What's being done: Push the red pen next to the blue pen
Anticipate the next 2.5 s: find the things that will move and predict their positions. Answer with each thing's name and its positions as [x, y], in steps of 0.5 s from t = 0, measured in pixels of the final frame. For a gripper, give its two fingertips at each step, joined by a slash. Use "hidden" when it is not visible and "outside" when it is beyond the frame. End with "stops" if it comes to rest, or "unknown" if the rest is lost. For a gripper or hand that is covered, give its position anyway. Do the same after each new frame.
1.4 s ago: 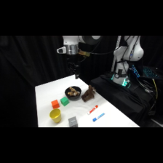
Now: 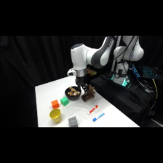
red pen: [93, 110] [93, 110] [93, 110] [93, 110] [95, 112] [99, 115]
robot gripper: [86, 95]/[80, 90] [88, 102]/[82, 97] [90, 107]/[84, 101] [90, 110]/[83, 104] [93, 112]/[85, 106] [97, 115]/[88, 109]

